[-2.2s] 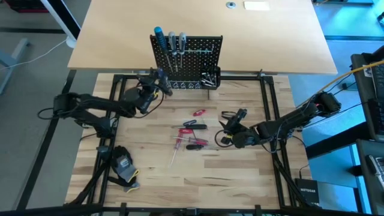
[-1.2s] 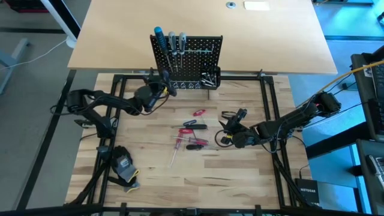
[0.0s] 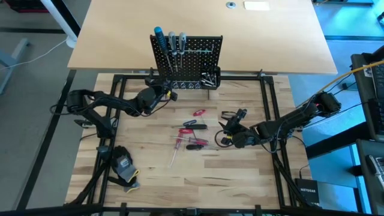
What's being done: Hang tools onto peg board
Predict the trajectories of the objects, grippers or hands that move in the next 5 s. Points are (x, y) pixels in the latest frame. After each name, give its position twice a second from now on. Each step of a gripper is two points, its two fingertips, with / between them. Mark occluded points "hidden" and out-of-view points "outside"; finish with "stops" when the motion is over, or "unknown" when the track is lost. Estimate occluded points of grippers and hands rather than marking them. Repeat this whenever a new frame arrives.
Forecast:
robot's left gripper: (168, 77)/(173, 80) (171, 73)/(176, 76) (166, 84)/(170, 89) (172, 112)/(174, 117) (174, 115)/(176, 120) (174, 115)/(176, 120) (174, 115)/(176, 120) (174, 115)/(176, 120) (174, 115)/(176, 121) (179, 118)/(182, 127) (187, 123)/(188, 133)
robot's right gripper: (219, 122)/(221, 118) (218, 122)/(221, 118) (218, 123)/(220, 119) (213, 127)/(215, 123) (207, 130)/(210, 122) (203, 130)/(205, 122) (201, 133)/(202, 126) (202, 130)/(203, 126) (201, 128)/(202, 123) (201, 129)/(201, 124) (198, 133)/(198, 128)

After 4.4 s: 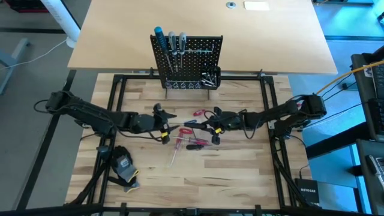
large black screwdriver: (191, 125) (191, 127) (191, 128) (191, 128) (190, 128) (188, 127) (185, 115) (189, 117) (190, 119) (189, 117) (186, 108)
robot's left gripper: (177, 117)/(179, 126) (185, 123)/(186, 133) (190, 126)/(190, 135) (191, 128)/(191, 133) (191, 130)/(191, 134) (190, 123)/(191, 127) (184, 113)/(184, 119) (187, 116)/(186, 121) (191, 118)/(191, 124) (192, 117)/(192, 122) (187, 107)/(188, 112)
robot's right gripper: (201, 129)/(202, 124) (198, 132)/(198, 127) (196, 132)/(196, 128) (196, 133)/(196, 128) (201, 133)/(201, 124) (211, 128)/(211, 119) (211, 115)/(211, 104) (195, 122)/(195, 114) (194, 119)/(193, 118) (193, 118)/(193, 118) (202, 121)/(202, 119)

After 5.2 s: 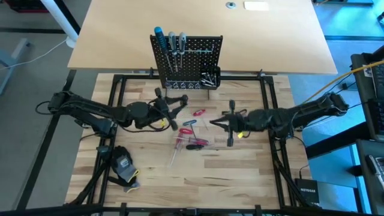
large black screwdriver: (184, 100) (186, 88) (183, 81) (181, 78) (179, 74) (178, 72) (178, 71) (178, 70) (178, 72) (179, 73) (180, 78)
robot's left gripper: (185, 98)/(187, 103) (186, 85)/(190, 88) (185, 83)/(188, 85) (180, 76)/(184, 78) (179, 72)/(182, 75) stops
robot's right gripper: (209, 122)/(209, 122) (216, 127)/(216, 127) stops

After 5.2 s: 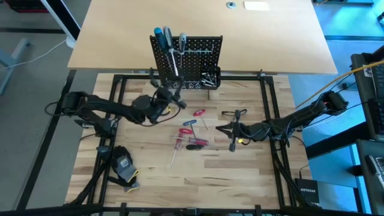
large black screwdriver: (181, 80) (187, 101) (188, 112) (184, 124) (179, 130) (179, 131) (179, 130) (180, 128) (180, 128) (181, 128) (178, 113)
grey and green screwdriver: (170, 46) (199, 128) (204, 140) stops
small black screwdriver: (197, 147) (197, 147) (198, 151) (198, 153) (198, 156) stops
robot's left gripper: (179, 78)/(184, 81) (186, 99)/(190, 103) (188, 108)/(190, 113) (188, 124)/(189, 129) (182, 129)/(182, 134) (182, 129)/(183, 134) (183, 128)/(183, 133) (183, 126)/(183, 131) (183, 126)/(183, 131) (183, 125)/(183, 131) (160, 110)/(163, 119)
robot's right gripper: (216, 128)/(216, 128) (215, 132)/(215, 130) (212, 137)/(213, 129) (205, 136)/(206, 126) (185, 131)/(186, 121) (180, 137)/(181, 127) (179, 136)/(180, 126) (178, 134)/(179, 125) (177, 133)/(178, 125) (177, 131)/(178, 125) (174, 115)/(176, 109)

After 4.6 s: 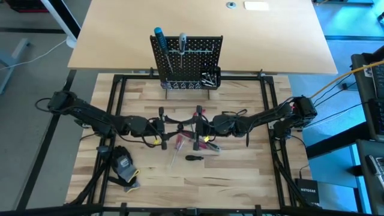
large black screwdriver: (181, 128) (177, 109) (174, 91) (172, 79) (172, 78) (172, 77) (172, 77) (173, 77) (173, 77) (173, 79) (174, 80)
robot's left gripper: (182, 123)/(183, 130) (155, 109)/(158, 117) (152, 109)/(155, 116) stops
robot's right gripper: (177, 130)/(178, 124) (174, 108)/(176, 103) (168, 84)/(171, 80) (170, 76)/(174, 73) (170, 79)/(174, 76) (171, 78)/(175, 75) (172, 75)/(176, 72) (172, 77)/(176, 74) (172, 80)/(177, 76) (170, 81)/(177, 74) (171, 105)/(176, 95)

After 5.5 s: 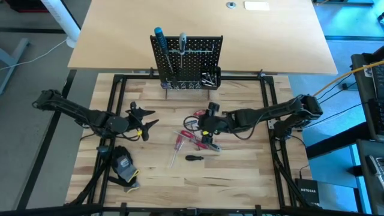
grey and green screwdriver: (205, 143) (205, 143) (205, 143) (205, 143) (207, 139) (210, 135) (205, 133) (201, 132) stops
robot's left gripper: (156, 112)/(159, 120) (159, 116)/(162, 124) (161, 118)/(164, 125) (162, 118)/(164, 125) (162, 118)/(164, 125) (162, 118)/(164, 125) (169, 122)/(171, 131) (181, 125)/(182, 133) (182, 127)/(181, 133) (182, 129)/(181, 131) (183, 129)/(183, 129)
robot's right gripper: (196, 126)/(199, 116) (205, 141)/(206, 131) (215, 150)/(217, 142) (214, 149)/(216, 141) (215, 150)/(217, 143) (217, 142)/(219, 138) (208, 138)/(210, 134) (207, 138)/(208, 133) (207, 138)/(208, 133) (207, 139)/(208, 134) (202, 140)/(204, 132)

